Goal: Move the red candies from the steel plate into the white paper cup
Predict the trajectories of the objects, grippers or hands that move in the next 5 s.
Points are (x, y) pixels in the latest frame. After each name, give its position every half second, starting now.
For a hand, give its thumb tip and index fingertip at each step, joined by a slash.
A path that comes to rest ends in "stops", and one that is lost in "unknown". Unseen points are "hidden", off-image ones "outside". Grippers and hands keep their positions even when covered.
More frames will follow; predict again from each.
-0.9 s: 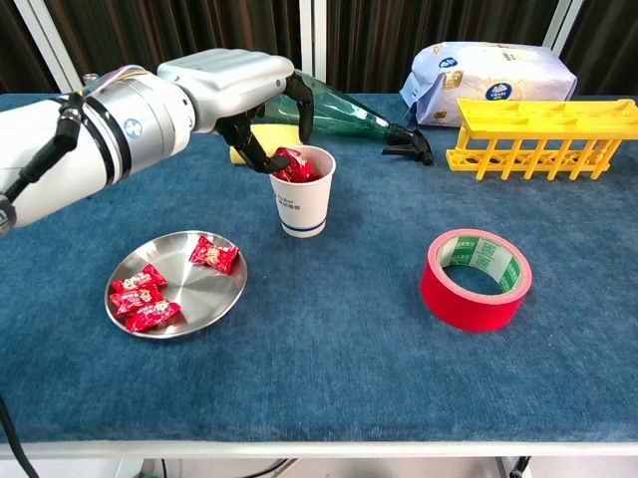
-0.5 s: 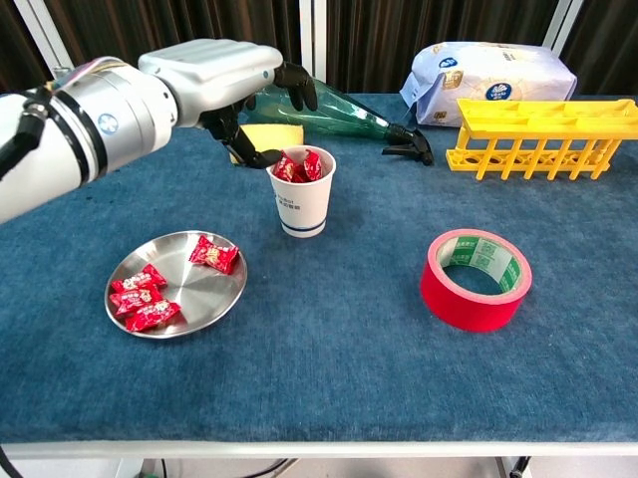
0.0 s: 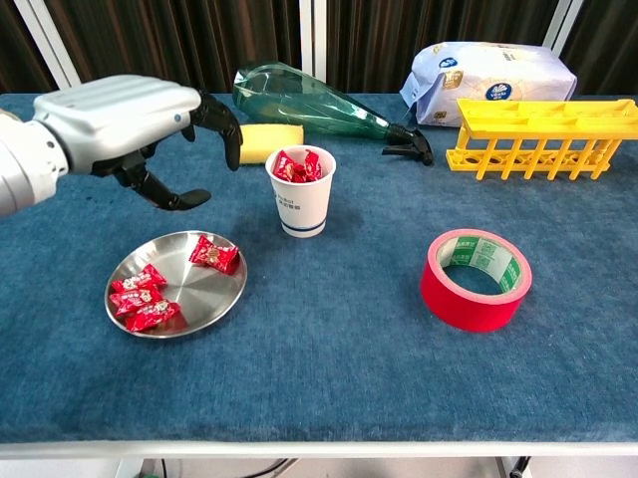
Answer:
red wrapped candy: (214, 255) (214, 255) (213, 255) (207, 255) (214, 218) (264, 132) (297, 146) (304, 167) stops
white and black robot hand: (210, 195)/(234, 169) (173, 271)/(217, 235) (188, 278)/(225, 243) (202, 267)/(213, 246) (211, 229)/(218, 209) (261, 147)/(268, 122) (281, 149)/(298, 119) (270, 155)/(303, 114) (151, 207)/(180, 176) (94, 282)/(131, 242) (104, 312)/(135, 275)

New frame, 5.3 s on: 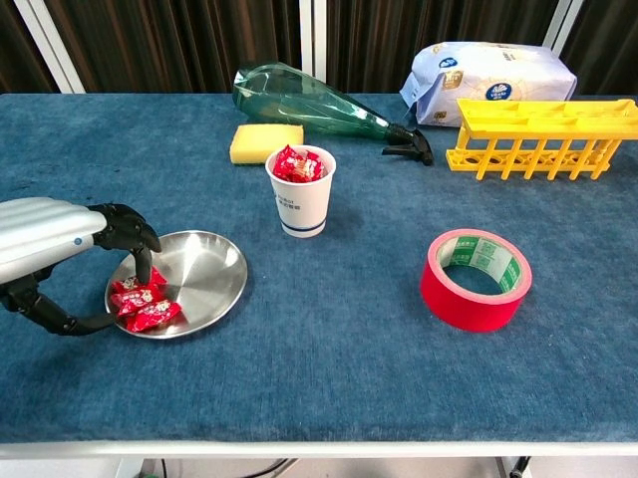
red wrapped candy: (138, 299) (152, 298) (155, 297) (151, 294) (147, 294) (151, 262) (230, 170) (301, 142) (304, 157) (298, 155) (310, 163)
white and black robot hand: (118, 318)/(144, 284) (131, 319)/(155, 288) (141, 312)/(163, 282) (141, 310)/(158, 281) (144, 307)/(151, 287) (147, 270)/(155, 252) (225, 177)/(233, 158) (299, 148)/(305, 131) (305, 161)/(310, 145) (298, 162)/(309, 147) (297, 158)/(321, 128)

